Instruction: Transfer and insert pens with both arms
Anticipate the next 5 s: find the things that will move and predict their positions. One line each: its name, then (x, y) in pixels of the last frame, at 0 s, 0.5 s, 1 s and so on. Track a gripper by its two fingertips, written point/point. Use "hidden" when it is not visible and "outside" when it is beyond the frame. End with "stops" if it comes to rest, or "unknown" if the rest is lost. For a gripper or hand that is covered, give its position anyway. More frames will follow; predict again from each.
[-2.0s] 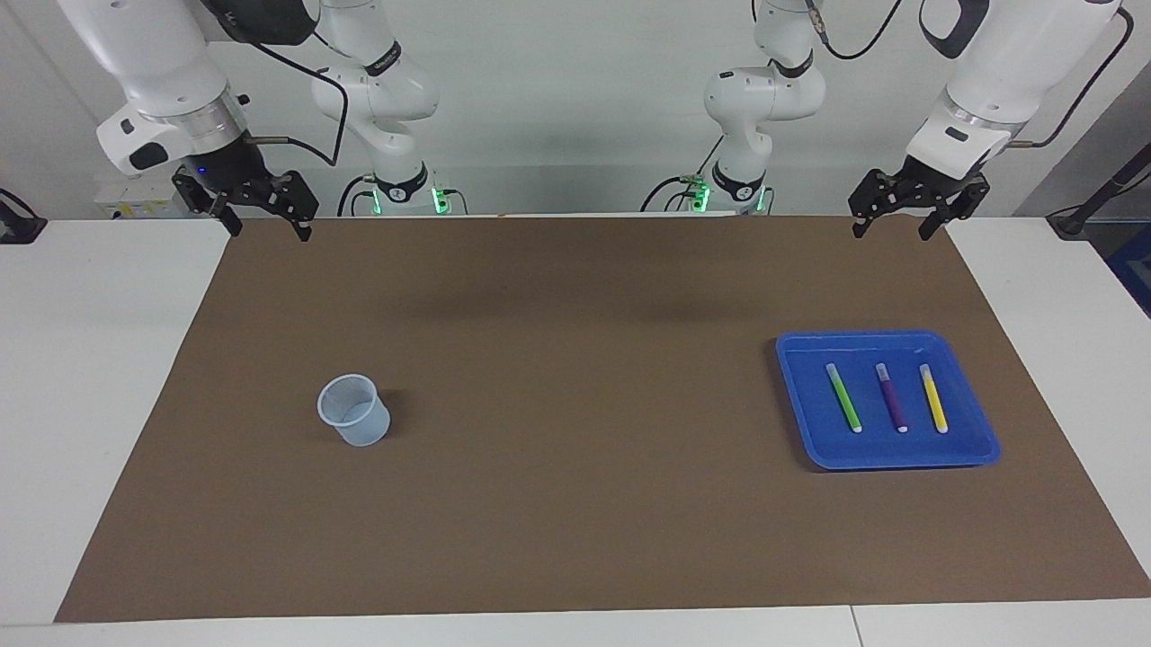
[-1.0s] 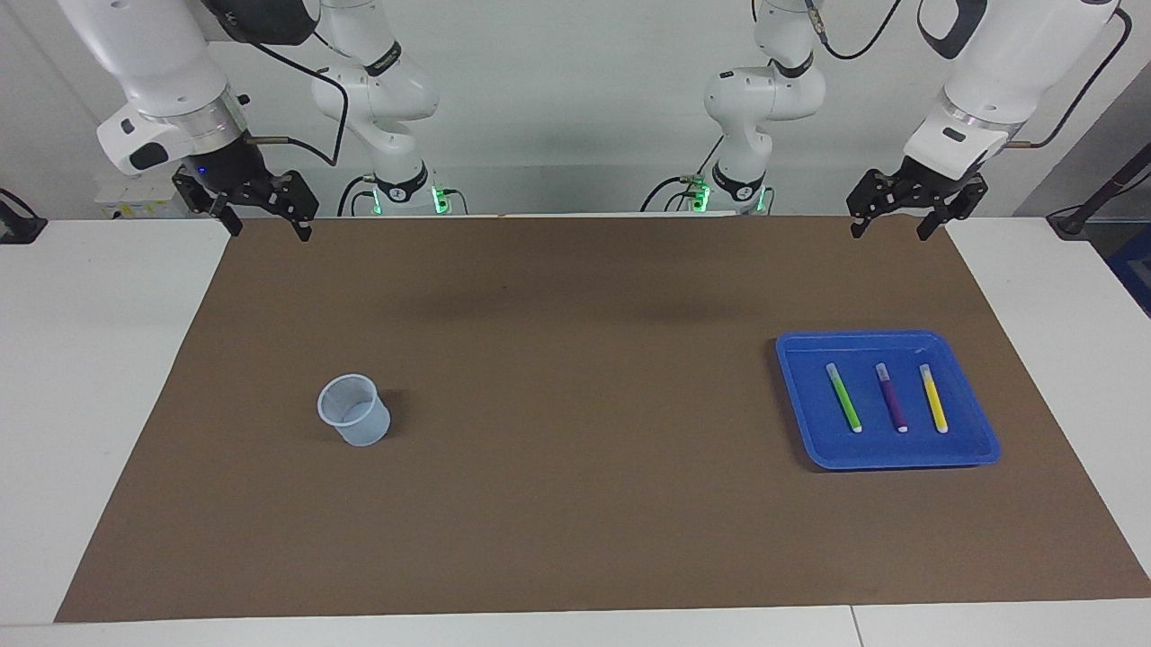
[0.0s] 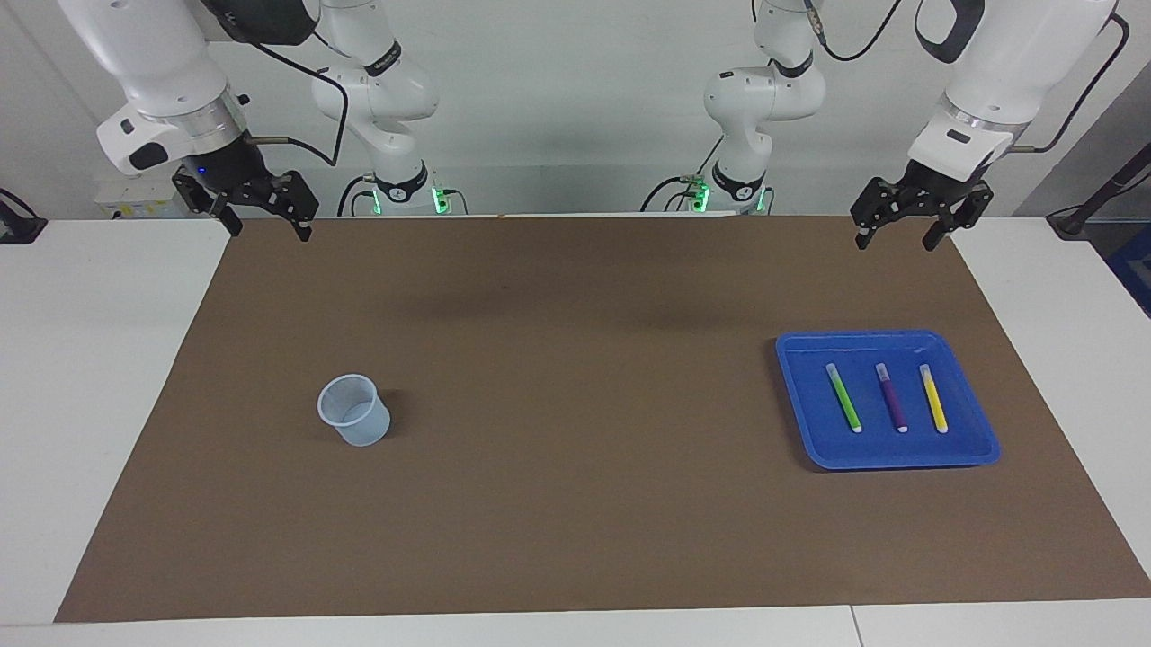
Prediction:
robot's left gripper: (864, 244)/(927, 244) (855, 299)/(915, 299) (856, 353)/(914, 354) (847, 382)/(900, 383) (835, 404)/(886, 405) (824, 396)/(872, 397) (809, 383)/(856, 385) (810, 377)/(848, 379) (818, 377)/(841, 378) (823, 378)/(838, 379) (828, 379)/(836, 380)

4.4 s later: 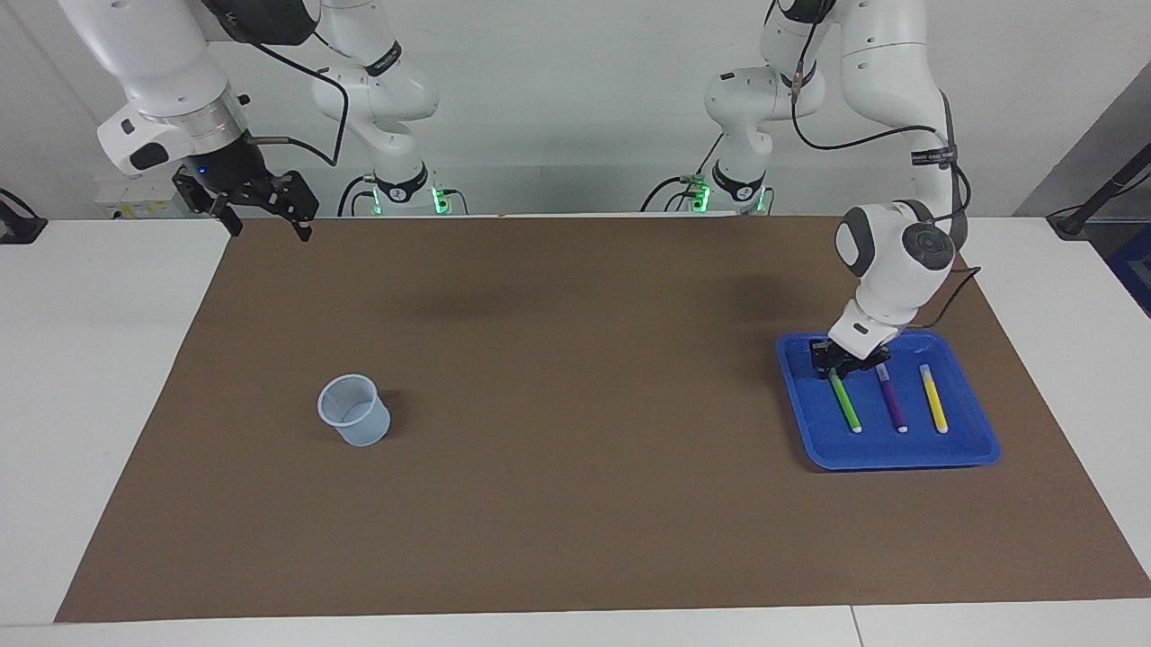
green pen: (843, 397) (839, 399) (836, 396) (818, 366) (761, 328) (654, 293) (588, 286) (573, 289) (562, 288) (553, 284) (552, 284)
robot's left gripper: (822, 378)/(838, 379) (828, 379)/(836, 380) (826, 375)/(835, 375) (822, 346)/(831, 347) (752, 298)/(761, 299) (646, 261)/(654, 261) (564, 254)/(572, 255) (555, 263)/(563, 264) (541, 256)/(549, 257) stops
robot's right gripper: (239, 230)/(304, 235) (239, 230)/(304, 235) (239, 230)/(304, 235) (236, 235)/(301, 239) (297, 269)/(352, 270) (475, 309)/(515, 312) (525, 342)/(568, 346) (517, 301)/(564, 294) (530, 315)/(572, 299) (544, 315)/(580, 300) (550, 313)/(571, 305)

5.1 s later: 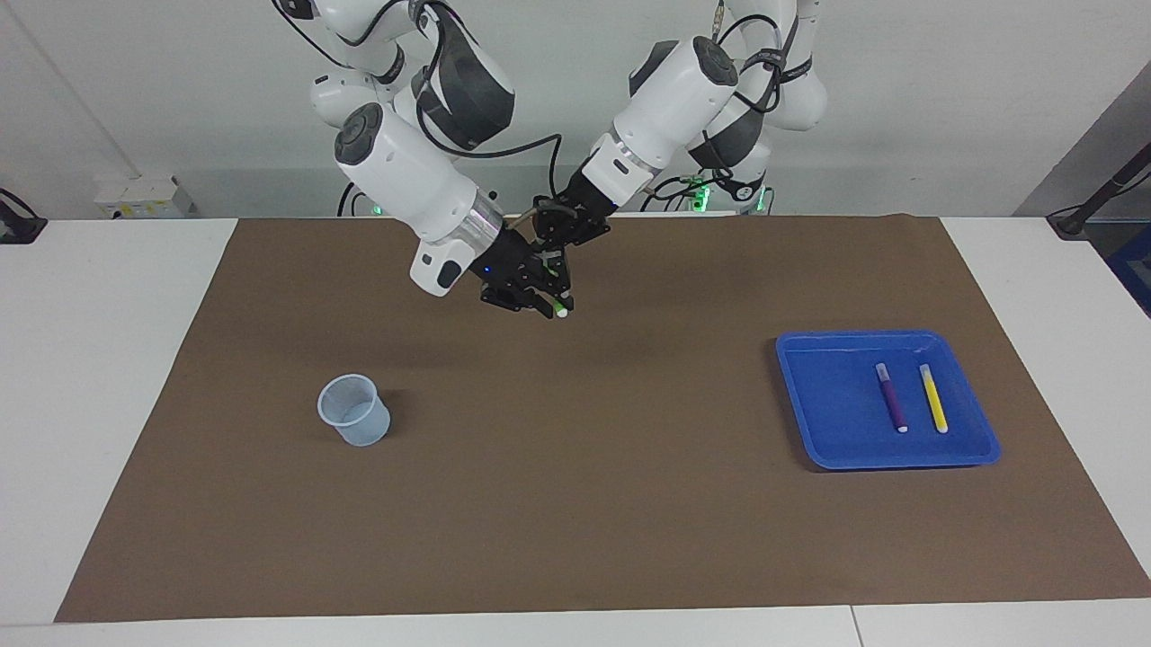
green pen: (552, 284) (548, 286) (543, 284) (504, 289) (403, 320) (356, 355) (337, 375) (338, 382) (346, 396) (348, 401) (352, 409)
robot's left gripper: (533, 254)/(541, 255) (532, 253)/(540, 255) (524, 252)/(549, 256) (550, 242)/(595, 246) (665, 266)/(714, 267) (794, 289)/(850, 290) (874, 314)/(934, 313) (884, 353)/(943, 352) (898, 375)/(954, 375) (874, 382)/(926, 382) (862, 383)/(911, 384)
robot's right gripper: (551, 313)/(571, 305) (553, 312)/(563, 308) (549, 312)/(559, 308) (516, 319)/(526, 314) (413, 353)/(423, 345) (372, 394)/(383, 384) (356, 402)/(367, 393) (356, 404)/(366, 395) (362, 414)/(372, 405) (365, 413)/(374, 405) (353, 420)/(379, 396)

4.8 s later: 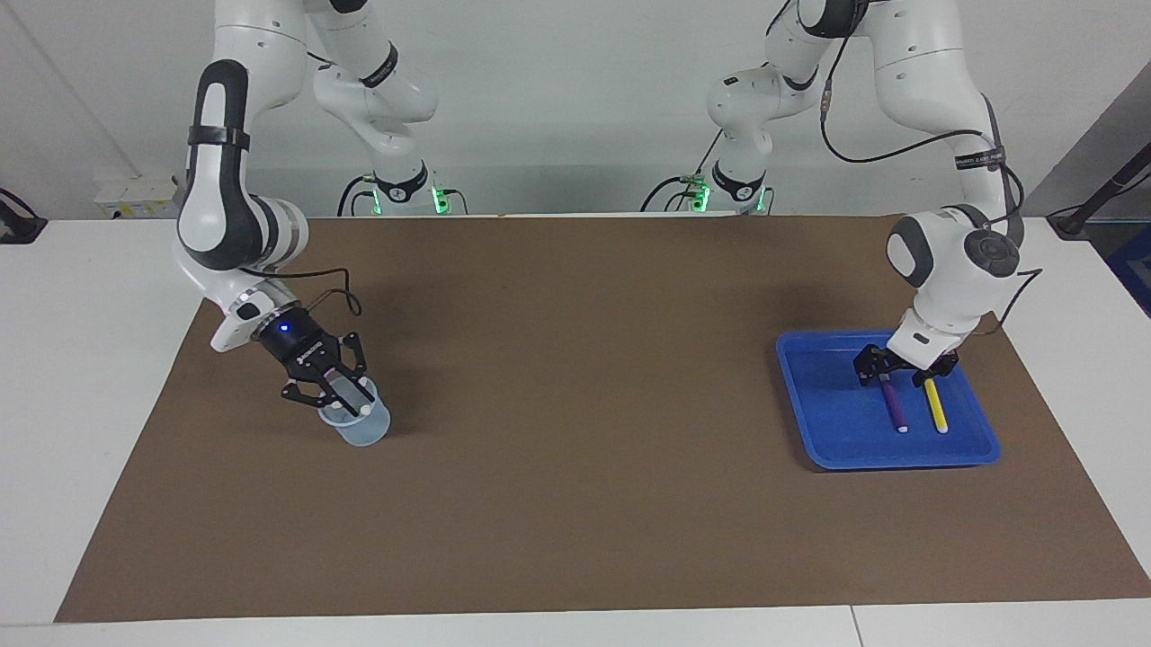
purple pen: (890, 397) (890, 397) (890, 397) (889, 397) (888, 399) (874, 399) (801, 376) (718, 349) (628, 322) (565, 307) (542, 304)
robot's left gripper: (866, 384)/(915, 385) (861, 384)/(907, 385) (860, 388)/(896, 388) (876, 389)/(890, 389) (880, 389)/(889, 389) (865, 385)/(875, 385) (804, 358)/(813, 357) (707, 334)/(716, 333) (610, 307)/(619, 306) (543, 290)/(552, 289) (527, 292)/(536, 292)
robot's right gripper: (361, 415)/(375, 403) (333, 424)/(380, 384) (354, 409)/(407, 374) (341, 404)/(399, 371) (326, 374)/(389, 346) (352, 310)/(415, 297) (323, 259)/(388, 256) (331, 260)/(391, 255) (426, 285)/(473, 279) (497, 326)/(541, 324) (502, 332)/(548, 316)

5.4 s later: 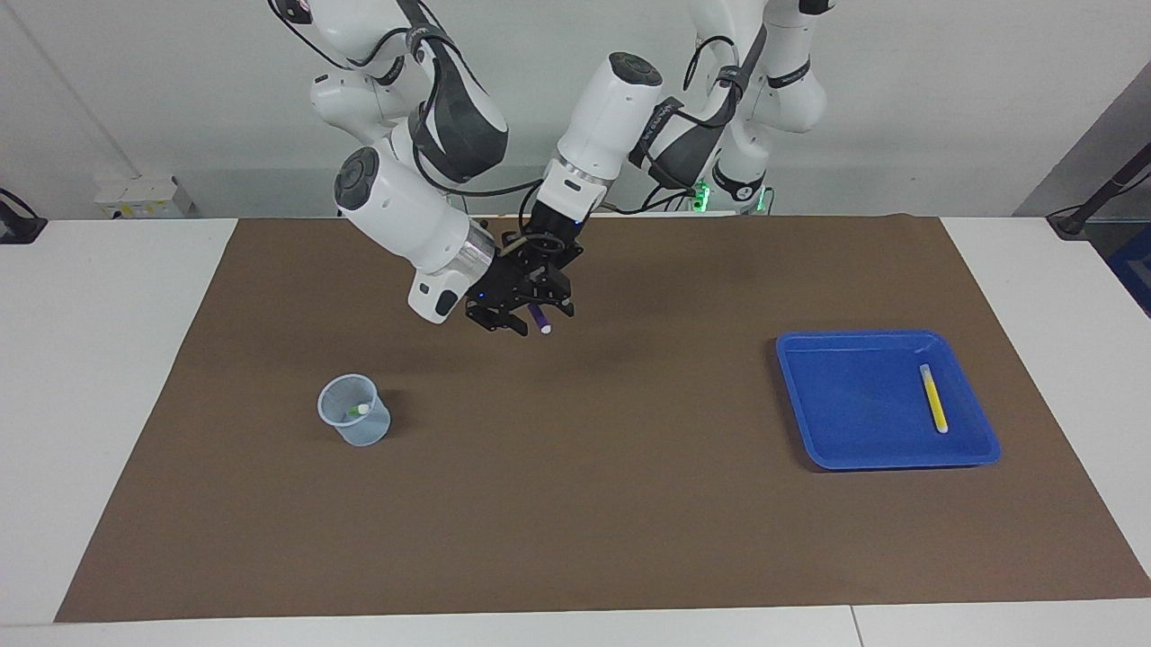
purple pen: (534, 307) (533, 309) (531, 311) (529, 312) (527, 313) (457, 339) (363, 376) (343, 394) (339, 397) (338, 399) (347, 408)
robot's left gripper: (514, 291)/(523, 291) (512, 292)/(521, 292) (512, 292)/(521, 292) (511, 291)/(521, 291) (506, 289)/(541, 286) (569, 281)/(617, 272) (700, 291)/(752, 285) (828, 306)/(885, 307) (892, 344)/(952, 348) (903, 378)/(959, 383) (894, 382)/(946, 389)
robot's right gripper: (526, 330)/(569, 312) (522, 335)/(558, 318) (531, 331)/(548, 323) (531, 332)/(541, 327) (531, 332)/(541, 328) (473, 363)/(483, 356) (372, 402)/(383, 393) (360, 420)/(371, 411) (345, 422)/(356, 414) (346, 414)/(356, 405) (345, 411)/(357, 402)

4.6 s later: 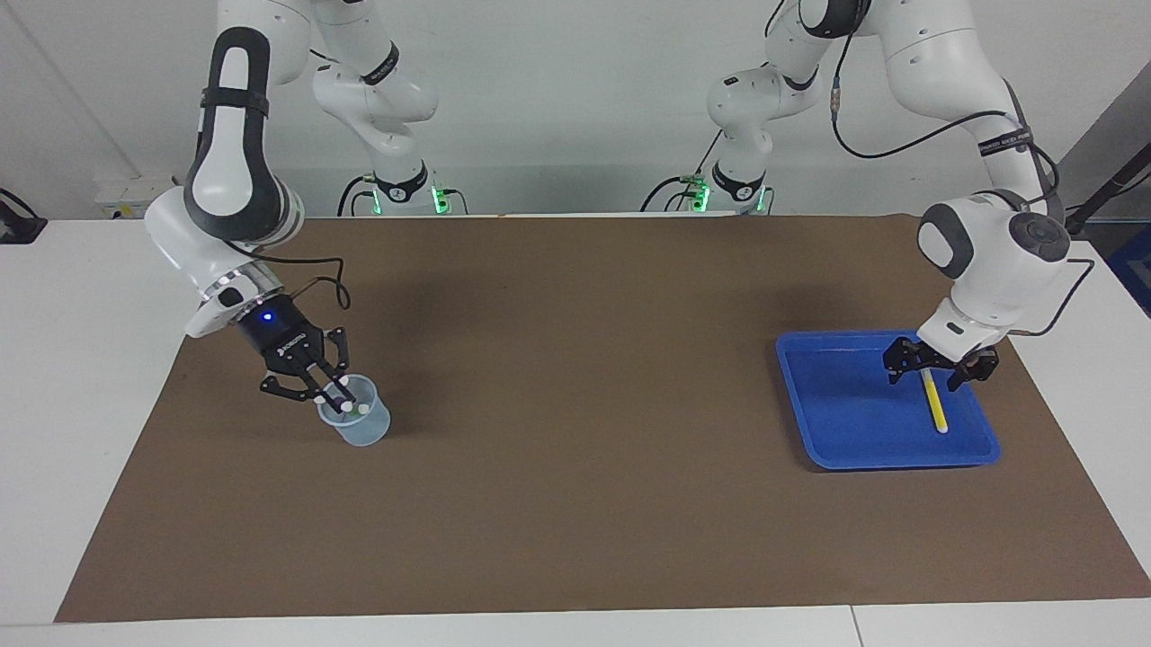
yellow pen: (933, 397) (933, 397) (933, 397) (932, 399) (932, 399) (930, 399) (929, 399) (923, 399) (902, 399) (813, 374) (705, 339)
robot's left gripper: (896, 382)/(951, 388) (900, 381)/(953, 388) (893, 380)/(943, 387) (893, 381)/(935, 387) (902, 382)/(933, 387) (906, 383)/(936, 387) (914, 385)/(930, 387) (917, 386)/(927, 388) (894, 380)/(904, 381) (814, 351)/(823, 352) (690, 322)/(699, 322)
robot's right gripper: (344, 412)/(354, 404) (344, 412)/(359, 400) (321, 418)/(371, 378) (302, 412)/(358, 373) (294, 377)/(360, 351) (314, 308)/(380, 306) (364, 272)/(427, 276) (390, 257)/(454, 264) (440, 270)/(497, 275) (497, 288)/(544, 291) (542, 320)/(593, 313)

